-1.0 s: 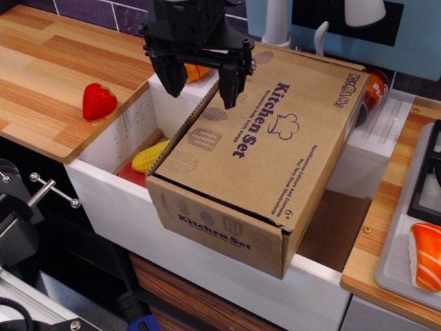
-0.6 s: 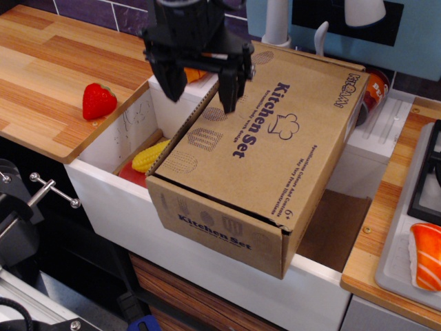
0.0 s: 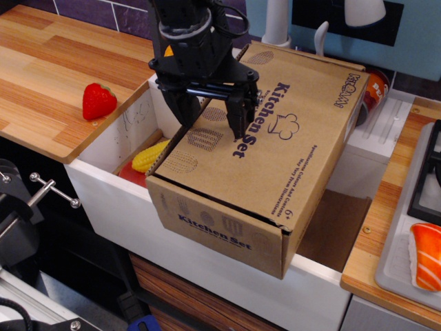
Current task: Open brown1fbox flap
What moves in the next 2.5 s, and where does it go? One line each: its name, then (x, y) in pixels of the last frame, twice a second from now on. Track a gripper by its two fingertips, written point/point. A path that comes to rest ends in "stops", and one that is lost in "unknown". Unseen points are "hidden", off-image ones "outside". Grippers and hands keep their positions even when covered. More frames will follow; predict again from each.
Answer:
brown cardboard box: (256, 155) (256, 155) (260, 157) (270, 163) (286, 161) (305, 156)
black gripper: (188, 128)/(239, 139) (187, 130)/(237, 140) (192, 132)/(240, 138) (203, 139)/(246, 141) (231, 118)/(264, 117) (265, 90)/(285, 86)

